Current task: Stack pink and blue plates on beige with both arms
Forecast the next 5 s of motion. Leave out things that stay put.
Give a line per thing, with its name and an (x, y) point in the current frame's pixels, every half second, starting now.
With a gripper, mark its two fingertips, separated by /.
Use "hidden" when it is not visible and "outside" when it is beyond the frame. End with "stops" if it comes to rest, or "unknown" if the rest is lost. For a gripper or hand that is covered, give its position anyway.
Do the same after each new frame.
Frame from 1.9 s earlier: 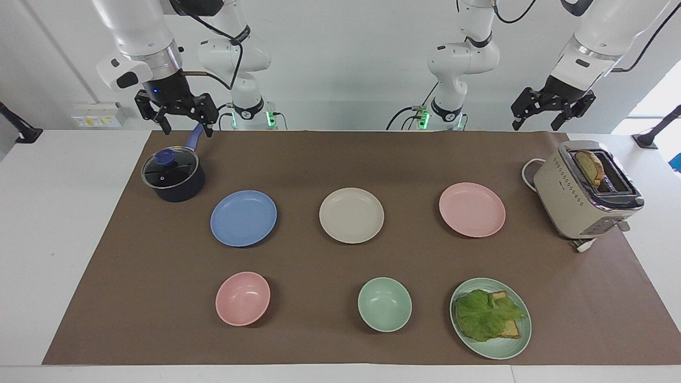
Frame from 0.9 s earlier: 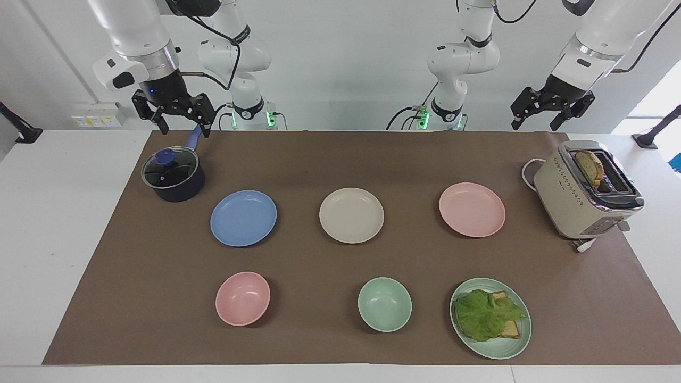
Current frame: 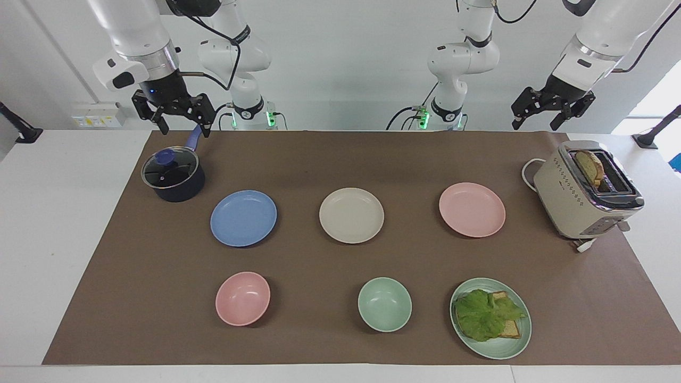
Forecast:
robot's left gripper: (516, 126)/(551, 126) (516, 126)/(551, 126) (515, 127)/(550, 127) (516, 132)/(550, 131) (515, 157)/(547, 155) (515, 186)/(544, 183) (495, 203)/(522, 200) (490, 210)/(516, 208) (496, 214)/(505, 214) (507, 217)/(509, 217) (513, 201)/(514, 201)

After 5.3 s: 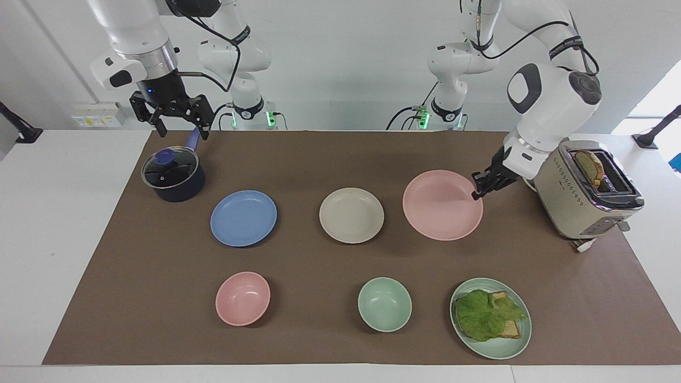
pink plate: (443, 205) (379, 213) (353, 209) stops
robot's left gripper: (475, 197)/(477, 197) (409, 206)/(411, 206) (383, 204)/(384, 204) (380, 203)/(381, 203) (380, 204)/(381, 204) (383, 205)/(384, 205) (377, 205)/(389, 205) (390, 208)/(416, 206) (448, 203)/(477, 198) (486, 175)/(518, 174) (509, 157)/(543, 157)
robot's right gripper: (165, 134)/(204, 137) (165, 134)/(204, 137) (165, 134)/(204, 137) (165, 135)/(204, 137) (165, 135)/(204, 137) (161, 134)/(199, 138) (161, 135)/(200, 138) (160, 136)/(199, 139) (159, 158)/(197, 162) (178, 197)/(211, 199) (192, 213)/(220, 214)

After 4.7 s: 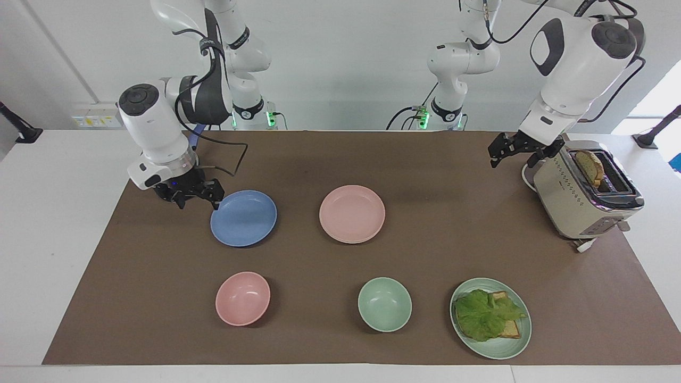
blue plate: (244, 218) (244, 218) (244, 218) (244, 218) (245, 220) (252, 212) (290, 207) (327, 206) (342, 206) (346, 205) (349, 207)
robot's left gripper: (494, 166)/(528, 165) (509, 157)/(543, 157) stops
robot's right gripper: (183, 206)/(215, 207) (196, 215)/(223, 216) (198, 218)/(224, 218) (202, 220)/(220, 221) (214, 220)/(216, 220) (215, 210)/(216, 210) (252, 202)/(253, 202) (297, 205)/(298, 205) (309, 203)/(310, 203) (314, 203)/(315, 203) (316, 203)/(318, 203)

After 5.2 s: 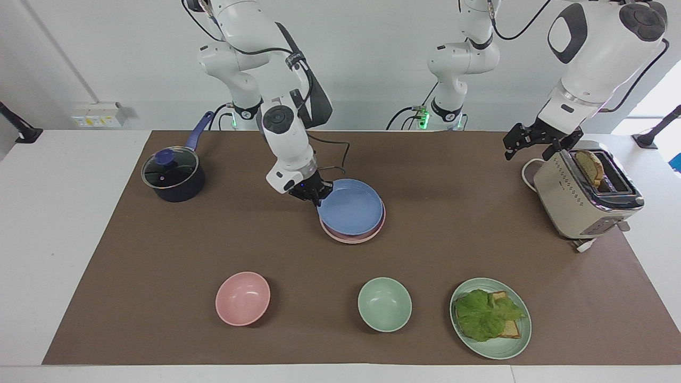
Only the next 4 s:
robot's right gripper: (317, 205)/(318, 205) (318, 206)/(320, 206) (317, 206)/(324, 205) (306, 206)/(335, 203) (261, 192)/(292, 192) (202, 145)/(237, 150) (175, 133)/(212, 138) stops

